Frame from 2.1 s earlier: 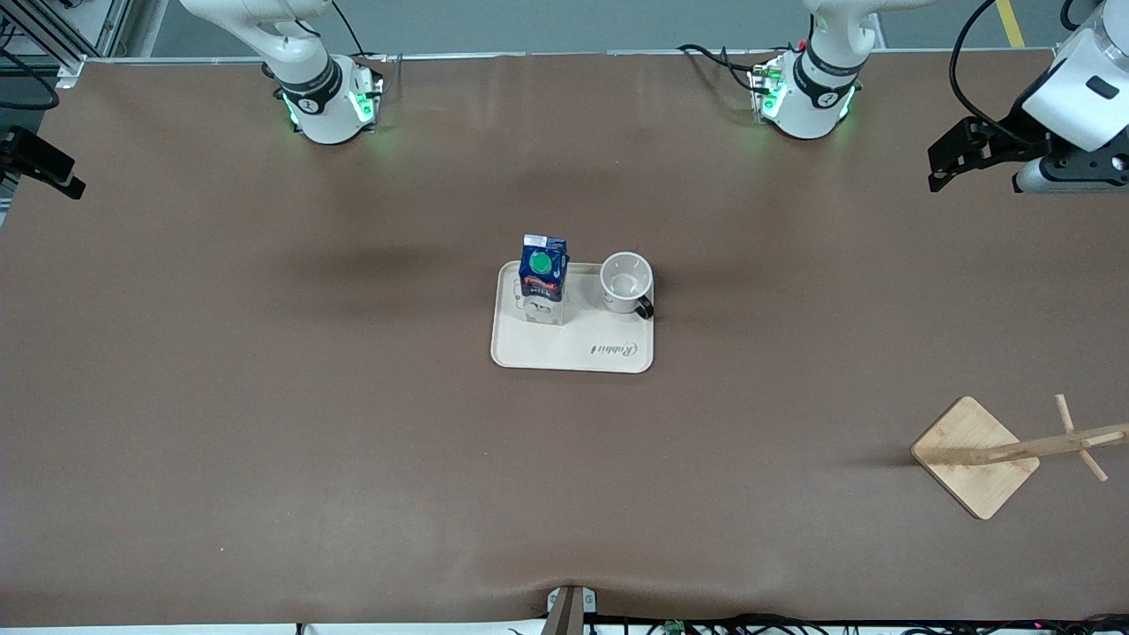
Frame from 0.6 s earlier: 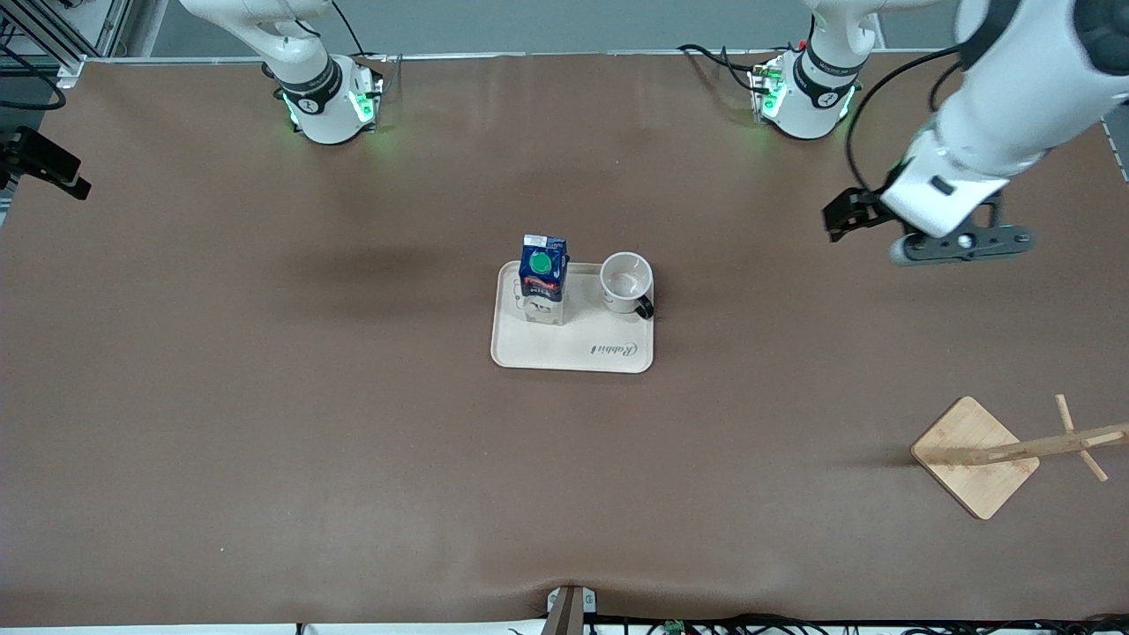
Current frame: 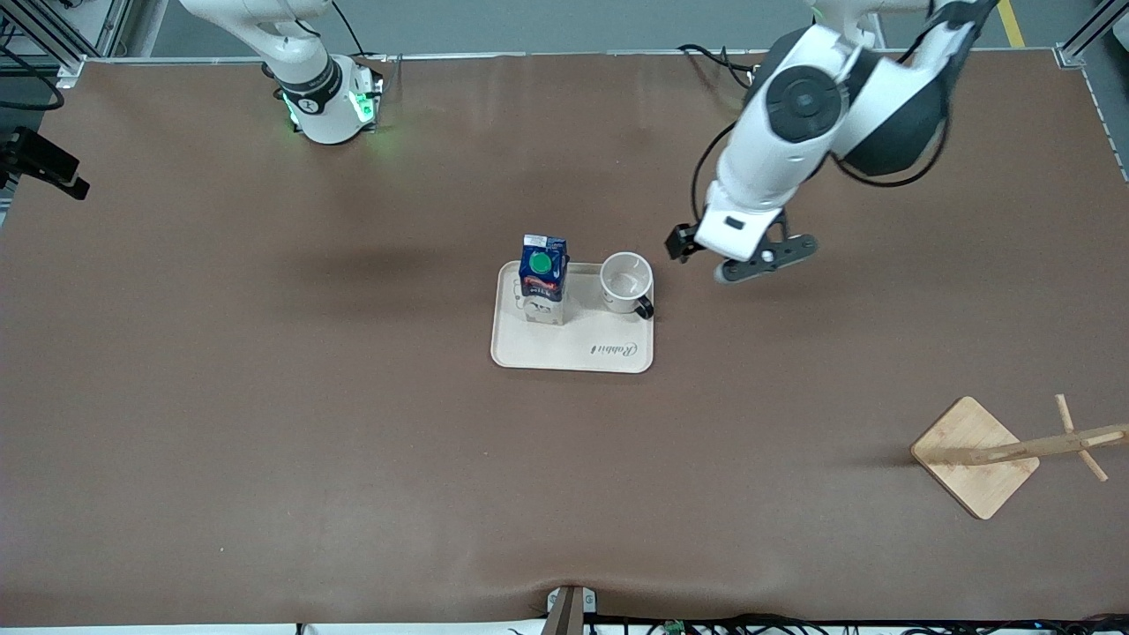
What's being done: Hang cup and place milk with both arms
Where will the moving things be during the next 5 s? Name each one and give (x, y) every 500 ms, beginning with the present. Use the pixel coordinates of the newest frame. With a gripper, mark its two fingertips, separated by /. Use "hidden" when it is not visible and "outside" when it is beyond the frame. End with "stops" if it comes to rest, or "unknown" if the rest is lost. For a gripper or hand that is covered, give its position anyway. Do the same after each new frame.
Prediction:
white smiley mug: (626, 284) (626, 284) (626, 284) (624, 290) (620, 299) (620, 310) (719, 333) (819, 357) (918, 370) (980, 375) (1017, 387)
robot's left gripper: (684, 256)/(737, 238) (636, 268)/(677, 246) (630, 280)/(661, 258) (636, 275)/(648, 266) (638, 274)/(641, 272) (635, 293)/(639, 291) (732, 324)/(736, 322) (843, 351)/(848, 349) (946, 361)/(951, 360) (1028, 361)/(1033, 360) (1046, 378)/(1051, 376)
robot's right gripper: (9, 183)/(84, 193) (7, 183)/(83, 193) (8, 184)/(83, 194) (11, 187)/(86, 197) (32, 192)/(107, 199) (92, 229)/(163, 232) (147, 233)/(210, 232) (264, 258)/(323, 248) (405, 247)/(464, 238) (481, 262)/(535, 252) (510, 263)/(562, 255)

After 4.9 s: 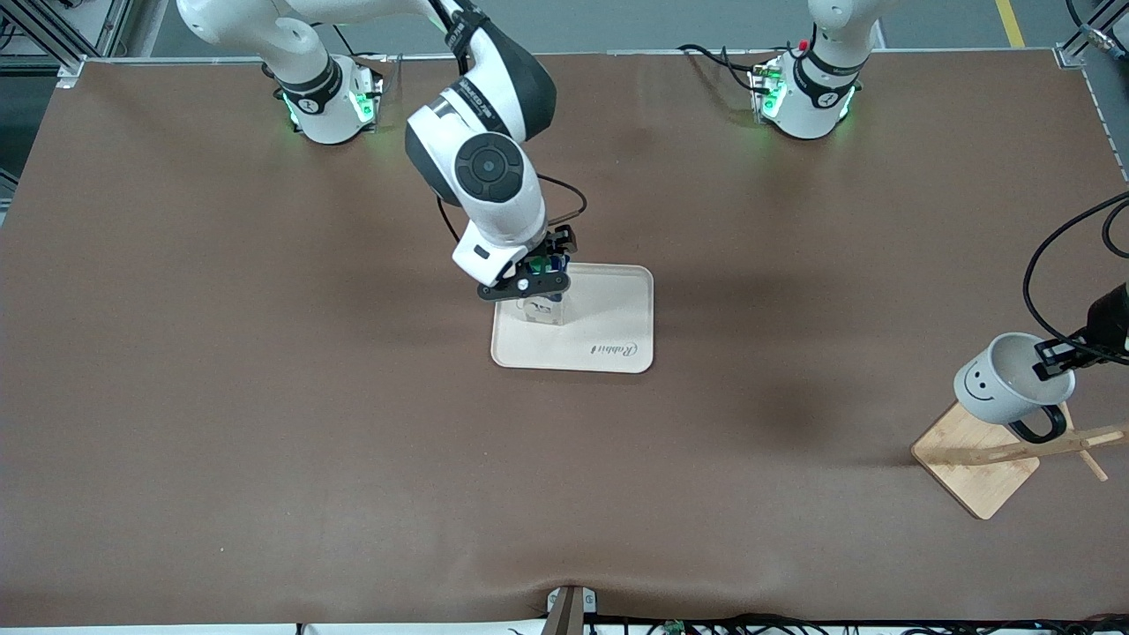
white smiley mug: (1013, 383) (1032, 402) (1048, 409) (1059, 408) (1059, 439) stops
blue and white milk carton: (543, 279) (543, 279) (549, 281) (550, 284) (532, 282) (433, 286) (290, 292) (247, 291) (235, 290) (223, 288) (221, 290)
robot's left gripper: (1041, 374)/(1047, 373) (1060, 392)/(1064, 391) (1073, 398)/(1078, 396) (1085, 395)/(1089, 393) (1071, 398)/(1081, 393) (1061, 401)/(1108, 382) (1043, 349)/(1104, 331) (1044, 290)/(1117, 270) (1015, 267)/(1093, 253) (1002, 235)/(1080, 227) (978, 214)/(1055, 209)
robot's right gripper: (504, 263)/(557, 255) (517, 260)/(569, 252) (531, 266)/(575, 259) (535, 269)/(568, 263) (521, 270)/(555, 266) (416, 273)/(454, 275) (243, 282)/(279, 283) (134, 293)/(168, 288) (156, 292)/(188, 285) (176, 281)/(202, 275) (179, 284)/(205, 279)

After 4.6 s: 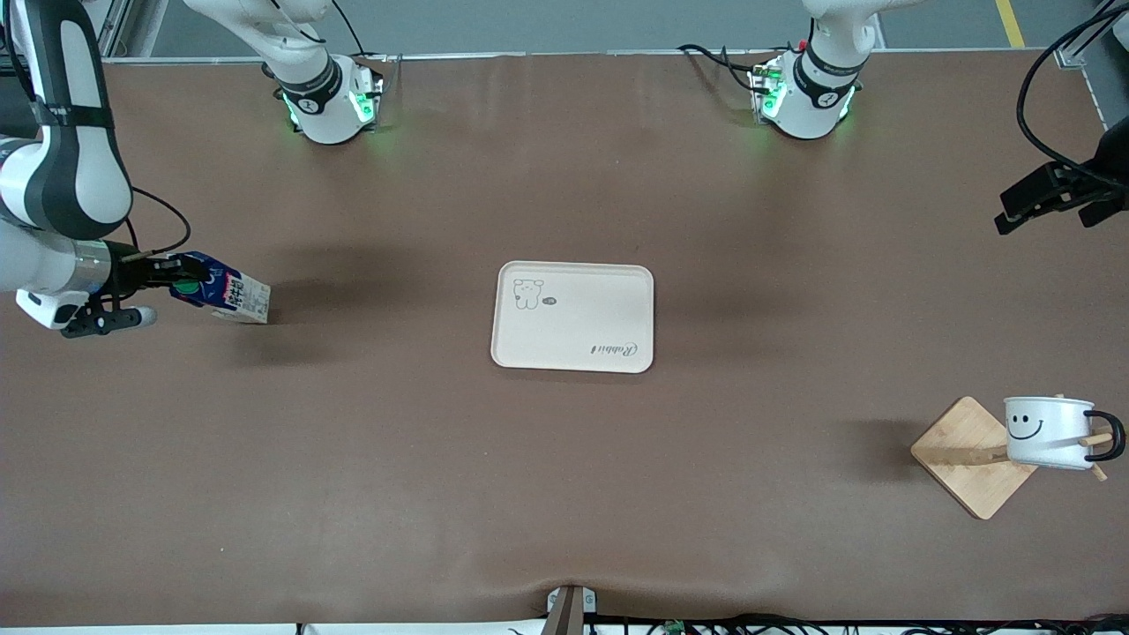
robot's left gripper: (1000, 228)/(1077, 221) (978, 214)/(1054, 209) stops
robot's right gripper: (179, 281)/(206, 275) (181, 284)/(206, 279) (179, 284)/(205, 278) (176, 284)/(215, 276) (176, 285)/(216, 276) (177, 285)/(217, 276) (178, 285)/(219, 276) (179, 285)/(219, 276) (173, 286)/(214, 276) (110, 303)/(160, 288) (23, 318)/(99, 291)

